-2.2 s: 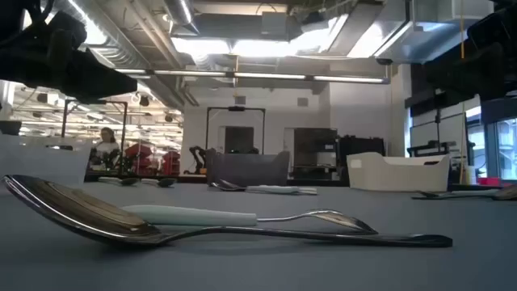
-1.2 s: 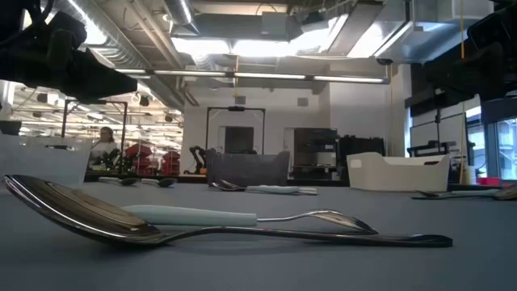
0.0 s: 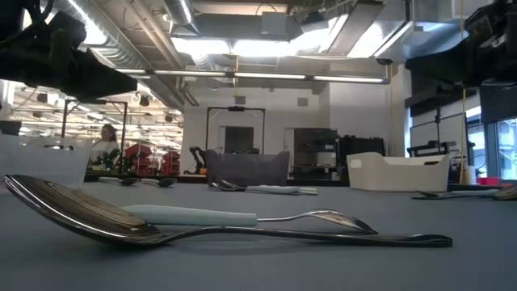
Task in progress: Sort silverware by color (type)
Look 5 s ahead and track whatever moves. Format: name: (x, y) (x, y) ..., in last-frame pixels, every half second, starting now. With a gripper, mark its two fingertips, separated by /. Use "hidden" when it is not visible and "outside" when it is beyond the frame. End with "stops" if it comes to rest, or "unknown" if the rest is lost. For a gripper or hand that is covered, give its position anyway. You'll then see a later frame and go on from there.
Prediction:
fork with light blue handle: (459, 193) (459, 193) (459, 193) (459, 193) (459, 193) (458, 193) (452, 189) (433, 161) (400, 123) (385, 124) (389, 138)
robot's left gripper: (137, 82)/(137, 79) (135, 28)/(133, 22) (138, 2)/outside outside (155, 2)/outside (155, 1)/outside outside outside outside (163, 2)/outside (165, 3)/outside
robot's right gripper: (407, 65)/(407, 66) (397, 89)/(397, 89) (395, 113)/(395, 113) (422, 162)/(422, 162) (444, 194)/(444, 192) (447, 197)/(446, 195) (448, 199)/(448, 199) (410, 153)/(410, 153) (379, 112)/(379, 112) (374, 117)/(374, 117) (378, 146)/(378, 146)

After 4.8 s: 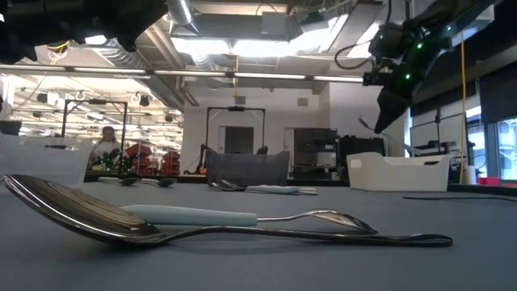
robot's left gripper: (166, 4)/outside (166, 3)/outside (165, 1)/outside (165, 1)/outside (169, 8)/(166, 1) (170, 11)/(168, 4) stops
robot's right gripper: (376, 134)/(376, 134) (382, 158)/(382, 158) (382, 167)/(382, 167) (361, 139)/(363, 139) (318, 100)/(319, 102) (283, 112)/(283, 113) (255, 146)/(256, 146) (256, 177)/(259, 175) (258, 191)/(260, 188) (260, 197)/(260, 196) (262, 199)/(262, 198)

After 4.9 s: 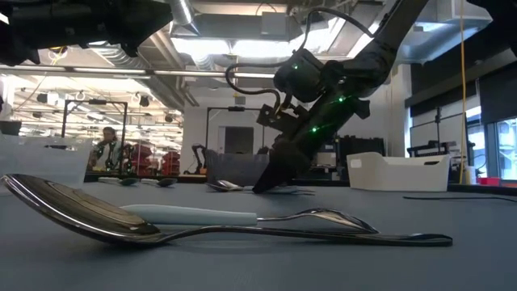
fork with light blue handle: (256, 189) (256, 189) (273, 172) (307, 155) (342, 139) (372, 129) (385, 149) (385, 160) hidden hidden hidden
robot's left gripper: (171, 13)/(169, 6) (171, 13)/(169, 6) (171, 13)/(169, 7) (171, 13)/(169, 7) (171, 13)/(169, 7) (171, 13)/(169, 7) (171, 13)/(169, 7) (171, 13)/(169, 7) (171, 13)/(169, 7) (171, 13)/(169, 6) (213, 6)/outside
robot's right gripper: (261, 198)/(262, 197) (261, 198)/(261, 198) (277, 170)/(277, 170) (314, 131)/(314, 131) (354, 109)/(354, 109) (370, 131)/(371, 131) (384, 153)/(385, 152) (383, 161)/(385, 160) (354, 136)/(357, 135) (335, 107)/(330, 111) (332, 126)/(320, 132)

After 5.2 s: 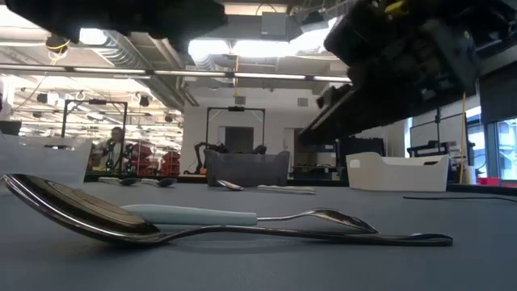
fork with light blue handle: (241, 218) (241, 218) (233, 214) (238, 187) (283, 135) (358, 103) (374, 123) (390, 143) (404, 160) (408, 167) (408, 167)
robot's left gripper: (226, 18)/(222, 11) (196, 33)/(187, 24) (179, 40)/(167, 31) (163, 41)/(147, 35) outside outside outside outside outside outside outside
robot's right gripper: (316, 127)/(303, 134) (254, 142)/(242, 149) (241, 218)/(240, 215) (243, 214)/(243, 213) (296, 111)/(296, 111) (355, 106)/(356, 106) (388, 142)/(388, 142) (391, 153)/(392, 153) (398, 159)/(399, 158) (368, 104)/(372, 109) (401, 75)/(400, 86)

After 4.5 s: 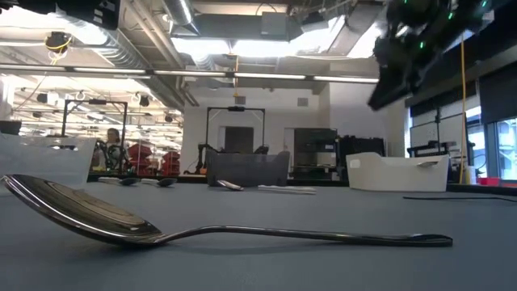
fork with light blue handle: hidden hidden hidden hidden hidden hidden hidden (497, 71) (424, 70) (380, 98) (384, 130)
robot's right gripper: (368, 104)/(372, 109) (401, 75)/(400, 86) outside outside outside outside outside outside (376, 58)/(375, 59) (360, 99)/(360, 98) (372, 133)/(372, 132)

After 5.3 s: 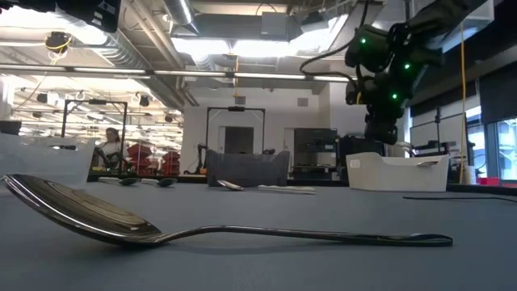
all-metal spoon: (202, 226) (202, 226) (202, 226) (202, 226) (202, 226) (200, 226) (198, 221) (211, 169) (233, 88) (238, 103) (243, 118)
robot's left gripper: outside outside outside outside (110, 10)/outside (110, 10)/outside (110, 10)/outside (111, 10)/outside (114, 13)/(92, 1) (127, 20)/(108, 10) (146, 31)/(131, 24)
robot's right gripper: (368, 140)/(368, 138) (378, 149)/(379, 148) (359, 127)/(363, 123) (311, 45)/(305, 58) (274, 79)/(266, 98) (238, 196)/(230, 199) (257, 234)/(256, 233) (246, 147)/(246, 147) (242, 89)/(243, 89) (257, 112)/(257, 112) (253, 126)/(253, 126)

